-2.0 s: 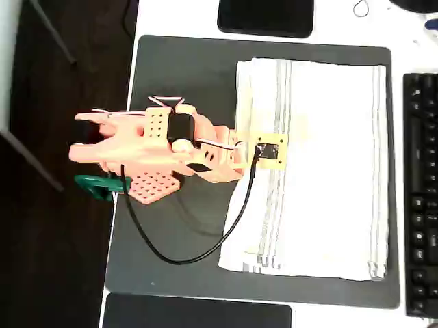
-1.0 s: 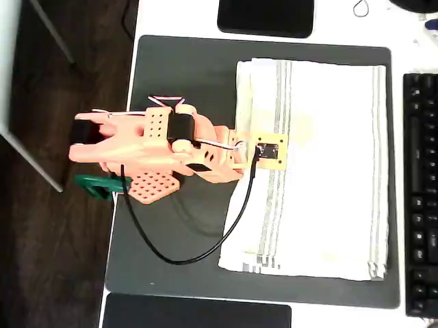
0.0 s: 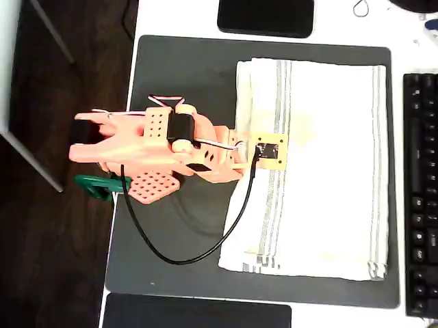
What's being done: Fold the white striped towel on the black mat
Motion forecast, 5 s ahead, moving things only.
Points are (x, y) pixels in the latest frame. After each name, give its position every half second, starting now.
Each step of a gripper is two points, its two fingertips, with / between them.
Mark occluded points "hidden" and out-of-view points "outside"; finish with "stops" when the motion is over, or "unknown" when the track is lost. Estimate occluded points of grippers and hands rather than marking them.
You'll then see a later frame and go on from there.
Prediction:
white striped towel: (309, 170) (309, 170) (309, 170) (309, 170) (309, 170) (309, 170) (309, 170) (309, 170) (309, 172) (308, 177) (307, 192)
gripper: (214, 175)/(214, 175) (214, 170)/(214, 170) (210, 172)/(210, 172) (214, 154)/(214, 154) (236, 121)/(236, 121) (270, 85)/(270, 82) (285, 82)/(284, 65) (291, 86)/(291, 81) (285, 85)/(285, 85) (279, 107)/(279, 106) (280, 166)/(281, 165)

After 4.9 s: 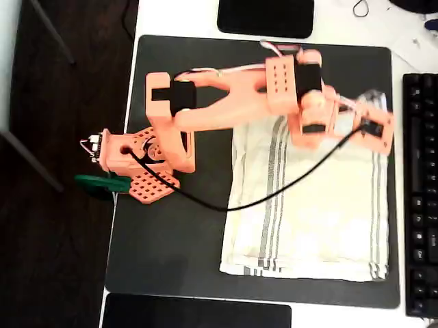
white striped towel: (307, 189) (307, 205) (307, 215) (307, 215) (306, 216) (306, 220) (305, 222) (305, 222) (305, 223) (308, 218) (320, 196)
gripper: (278, 152)/(278, 151) (286, 226)/(286, 225) (279, 255)/(284, 244) (272, 252)/(278, 236) (282, 245)/(284, 240) (280, 236)/(281, 236) (280, 264)/(282, 259) (284, 236)/(291, 217) (287, 195)/(290, 175) (291, 189)/(291, 188) (317, 152)/(317, 151)

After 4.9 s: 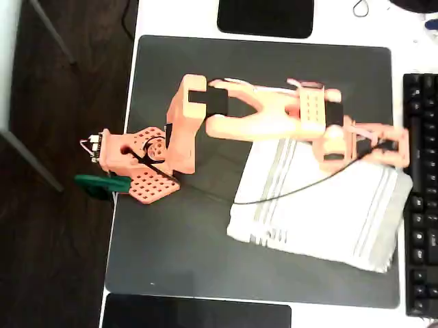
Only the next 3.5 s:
white striped towel: (320, 201) (321, 176) (322, 156) stops
gripper: (314, 162)/(314, 161) (312, 122)/(312, 121) (305, 121)/(305, 108) (260, 150)/(260, 149) (227, 161)/(227, 160) (217, 166)/(217, 166) (212, 174)/(212, 173) (211, 175)/(211, 175)

